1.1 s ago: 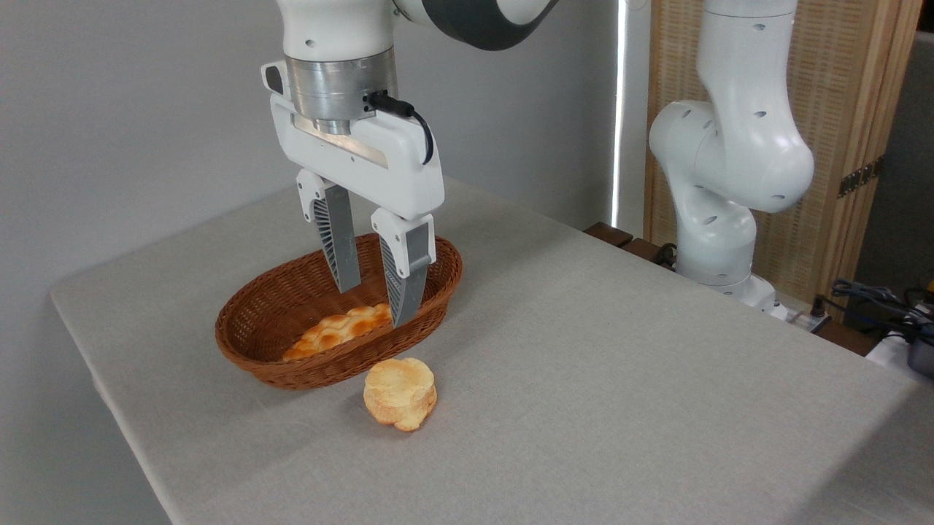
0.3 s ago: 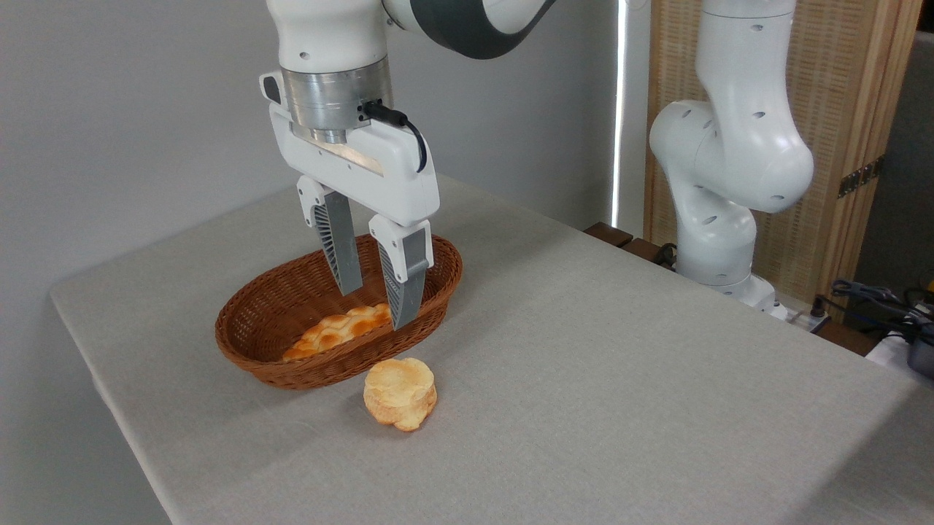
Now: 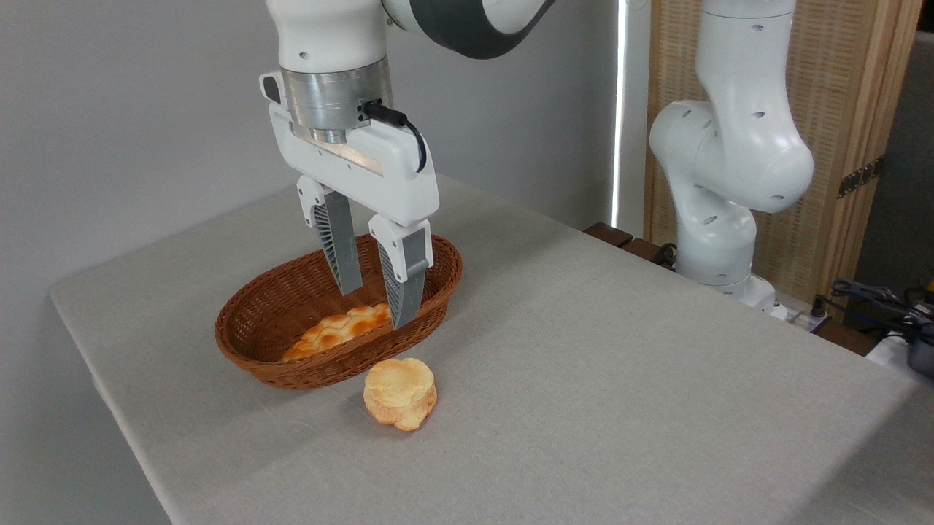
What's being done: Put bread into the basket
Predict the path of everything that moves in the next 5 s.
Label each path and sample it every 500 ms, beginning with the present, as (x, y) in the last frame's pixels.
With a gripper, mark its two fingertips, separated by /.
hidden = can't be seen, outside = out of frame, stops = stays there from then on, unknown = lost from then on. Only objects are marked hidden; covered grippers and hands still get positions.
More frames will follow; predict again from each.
robot gripper: (352, 292)/(404, 325) (352, 292)/(404, 325) (352, 292)/(404, 325) (353, 292)/(404, 326) (354, 294)/(404, 329) (359, 301)/(404, 336) (370, 313)/(410, 350) (381, 331)/(416, 371) (382, 346)/(414, 385) (382, 360)/(412, 399) (377, 365)/(403, 401)

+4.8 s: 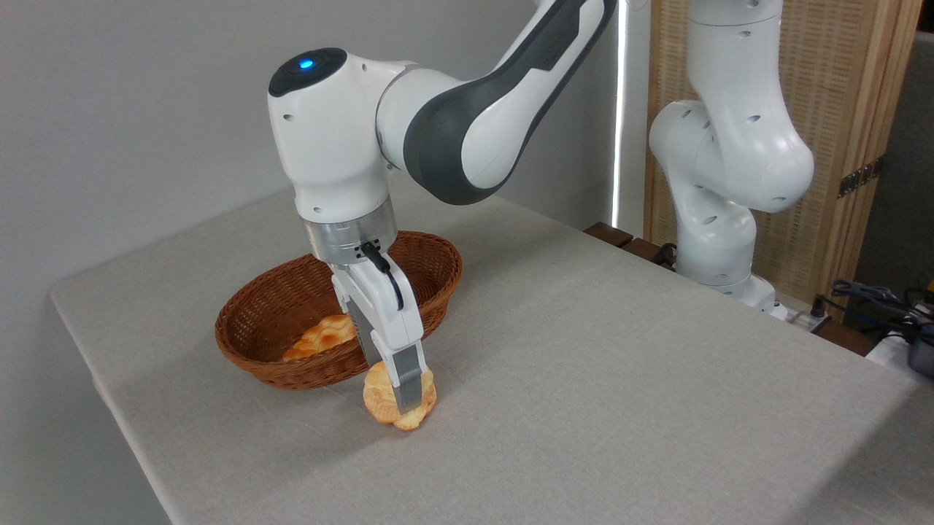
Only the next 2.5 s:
round bread roll: (400, 394) (384, 382) (358, 352) (325, 303) (323, 293) (308, 290)
robot gripper: (382, 369)/(410, 407) (370, 360)/(393, 391) (345, 331)/(366, 359) (309, 281)/(334, 311) (306, 273)/(331, 300) (299, 268)/(339, 305)

